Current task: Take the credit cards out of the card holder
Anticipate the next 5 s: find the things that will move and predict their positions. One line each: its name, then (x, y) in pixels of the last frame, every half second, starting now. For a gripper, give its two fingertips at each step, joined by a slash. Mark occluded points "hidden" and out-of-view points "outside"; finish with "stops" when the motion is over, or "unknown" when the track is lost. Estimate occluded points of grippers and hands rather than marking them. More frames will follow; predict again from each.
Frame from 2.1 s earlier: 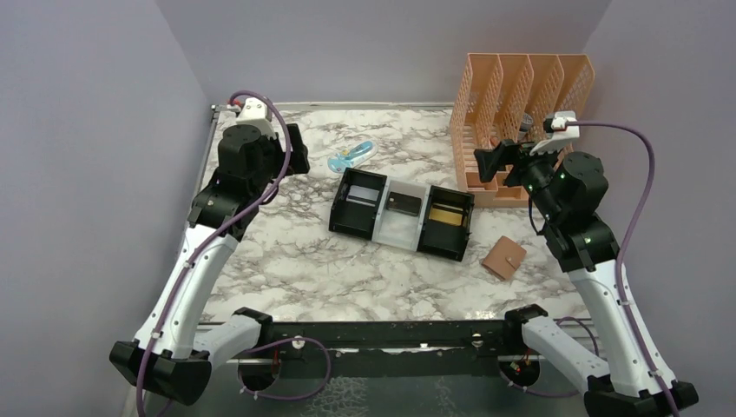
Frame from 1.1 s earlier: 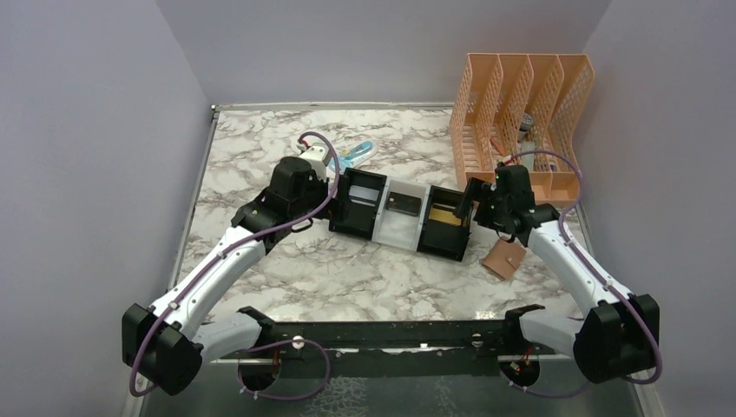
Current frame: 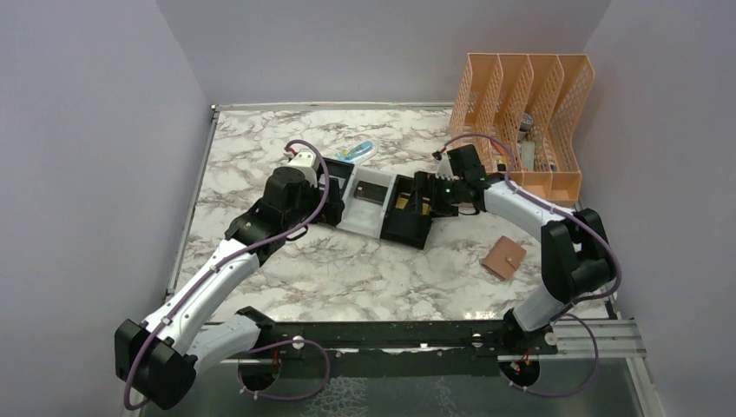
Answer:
black and white three-compartment tray: (368, 204) (350, 190) stops
brown leather card holder: (504, 258) (504, 258) (504, 258) (504, 258) (492, 255) (440, 266) (436, 267) (411, 263) (386, 256) (381, 255) (368, 255)
robot's left gripper: (310, 199)/(343, 204) (332, 230)/(360, 234) (334, 226)/(362, 229) (308, 212)/(340, 213) (296, 215)/(329, 215) (301, 219)/(334, 220) (316, 225)/(346, 227) (336, 247)/(360, 246) (324, 239)/(351, 237) (326, 241)/(352, 240) (331, 251)/(353, 249)
robot's right gripper: (403, 213)/(427, 216) (385, 180)/(410, 181) (432, 177)/(465, 182) (503, 212)/(530, 235) (479, 225)/(503, 241) (411, 235)/(439, 239) (431, 265)/(459, 269) (394, 280)/(412, 280) (385, 253)/(417, 253) (375, 252)/(401, 251) (366, 260)/(385, 250)

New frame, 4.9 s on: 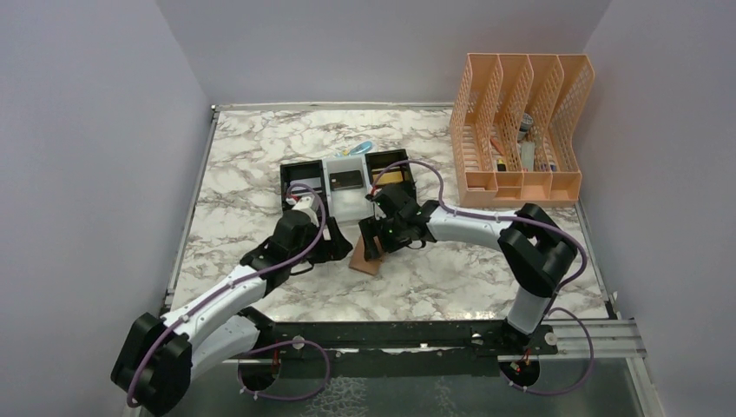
robot's left gripper: (329, 247)/(351, 246) (345, 253)/(361, 251) (354, 255)/(363, 254) (355, 256)/(363, 255) (356, 256)/(362, 256) (357, 256)/(361, 256) (357, 256)/(361, 256) (358, 256)/(361, 256) (357, 257)/(360, 257) (351, 257)/(360, 256) (327, 242)/(345, 240)
robot's right gripper: (366, 258)/(386, 250) (372, 253)/(392, 248) (371, 250)/(385, 248) (364, 252)/(374, 250) (370, 251)/(379, 248) (375, 248)/(376, 248) (386, 251)/(388, 251) (392, 252)/(395, 252) (393, 258)/(398, 257) (394, 255)/(395, 255) (375, 254)/(376, 253)

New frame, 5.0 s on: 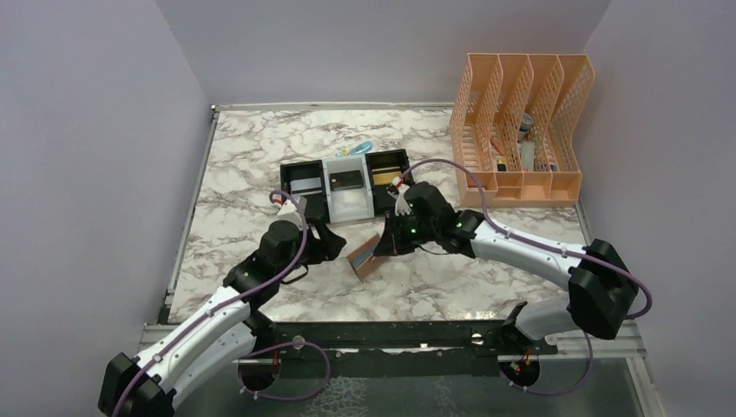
brown leather card holder: (368, 257) (355, 266) (369, 272) stops
robot's left gripper: (327, 242)/(344, 240) (324, 252)/(341, 249) (335, 268)/(352, 267) (351, 265)/(364, 265) (358, 264)/(369, 264) (360, 266)/(371, 265) (336, 244)/(351, 243) (312, 246)/(331, 241) (304, 246)/(329, 239) (308, 248)/(333, 242) (328, 254)/(351, 251)
robot's right gripper: (375, 254)/(376, 253) (365, 260)/(366, 260) (407, 275)/(408, 274) (410, 264)/(411, 264) (409, 265)/(411, 265) (403, 250)/(410, 250) (378, 263)/(384, 261) (355, 270)/(375, 262) (350, 270)/(372, 262) (355, 269)/(370, 264) (362, 267)/(370, 265)

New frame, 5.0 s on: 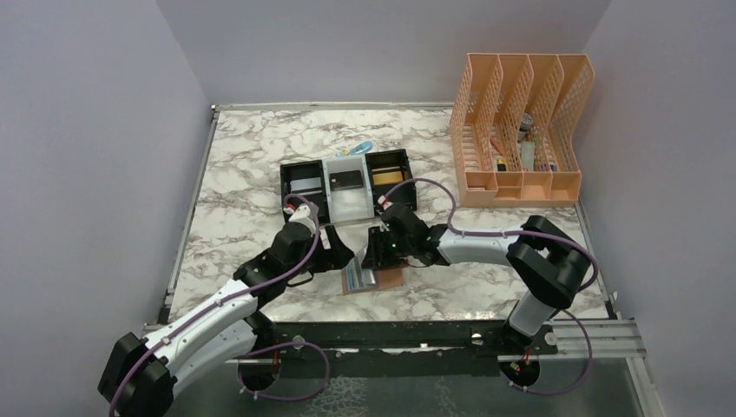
robot's left gripper: (330, 255)/(353, 252) (354, 258)/(371, 258) (365, 266)/(381, 268) (375, 267)/(389, 269) (393, 271)/(407, 274) (392, 252)/(407, 256) (368, 248)/(385, 250) (346, 246)/(369, 245) (300, 248)/(324, 238) (296, 252)/(321, 242) (299, 253)/(325, 245)
robot's right gripper: (363, 266)/(371, 265) (371, 266)/(377, 267) (372, 264)/(380, 267) (375, 254)/(389, 259) (404, 239)/(420, 245) (412, 244)/(425, 248) (390, 246)/(395, 247) (375, 251)/(387, 250) (352, 262)/(374, 256) (355, 264)/(371, 260) (356, 264)/(367, 261)

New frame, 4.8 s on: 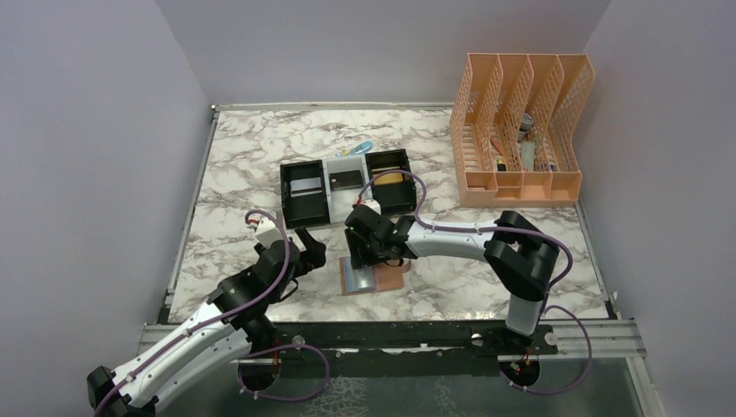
robot's left gripper: (297, 254)/(323, 245) (326, 254)/(351, 251) (361, 267)/(382, 269) (368, 272)/(387, 274) (376, 274)/(390, 277) (385, 278)/(394, 281) (389, 290)/(398, 293) (367, 278)/(380, 283) (352, 272)/(363, 274) (354, 281)/(355, 282) (352, 287)/(359, 289)
robot's right gripper: (353, 264)/(371, 260) (364, 265)/(372, 264) (370, 265)/(376, 267) (369, 265)/(376, 268) (371, 259)/(384, 263) (391, 247)/(400, 250) (382, 264)/(386, 265) (384, 273)/(390, 274) (376, 277)/(382, 276) (372, 275)/(376, 275) (376, 279)/(377, 279)

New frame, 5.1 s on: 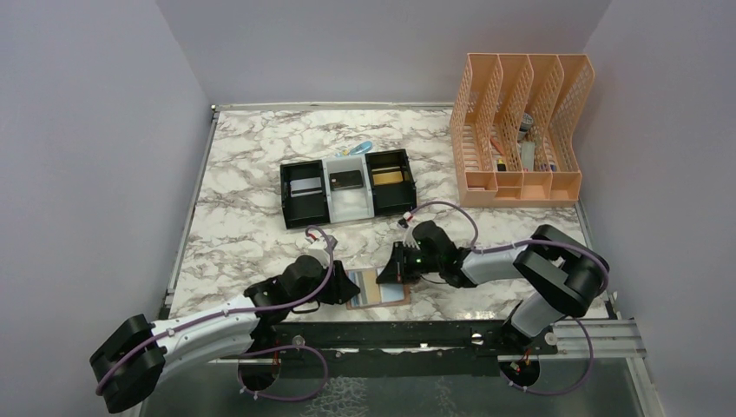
robot's left gripper: (351, 288)/(359, 289) (354, 283)/(363, 284) (359, 282)/(369, 283) (366, 282)/(373, 283) (367, 281)/(376, 282) (380, 284)/(390, 286) (381, 281)/(393, 284) (365, 273)/(380, 275) (379, 274)/(393, 277) (380, 281)/(392, 283) (378, 283)/(390, 285)
robot's right gripper: (377, 281)/(378, 281) (379, 282)/(379, 282) (379, 281)/(380, 281) (378, 279)/(379, 279) (384, 265)/(392, 266) (410, 246)/(421, 247) (414, 253)/(426, 252) (394, 274)/(399, 272) (396, 278)/(400, 278) stops

